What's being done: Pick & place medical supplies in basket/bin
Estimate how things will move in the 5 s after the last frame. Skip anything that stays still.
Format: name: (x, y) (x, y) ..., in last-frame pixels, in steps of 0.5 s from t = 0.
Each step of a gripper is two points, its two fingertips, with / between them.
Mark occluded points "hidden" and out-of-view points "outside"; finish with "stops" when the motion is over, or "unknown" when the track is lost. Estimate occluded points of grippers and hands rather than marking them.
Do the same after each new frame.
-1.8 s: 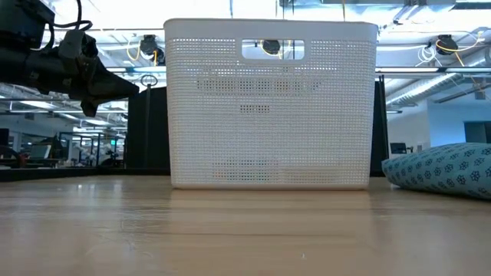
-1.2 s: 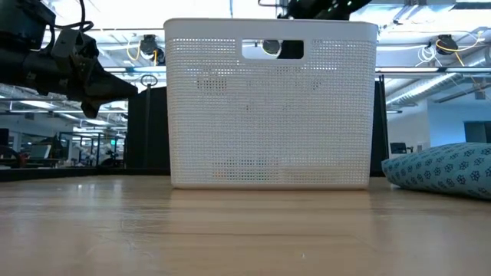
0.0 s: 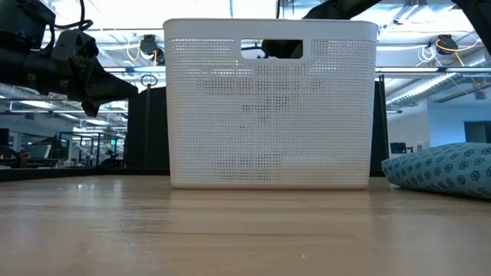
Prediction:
robot's left gripper: (139, 93)/(139, 91) (138, 95)/(138, 93) (136, 75)/(136, 74) (134, 65)/(134, 65) (133, 64)/(133, 64) (132, 69)/(131, 68) (132, 78)/(132, 77) stops
robot's right gripper: (262, 124)/(262, 124) (262, 104)/(263, 106) outside (371, 7)/(371, 7) (382, 36)/(382, 36) (390, 40)/(390, 40) (393, 31)/(393, 31) stops

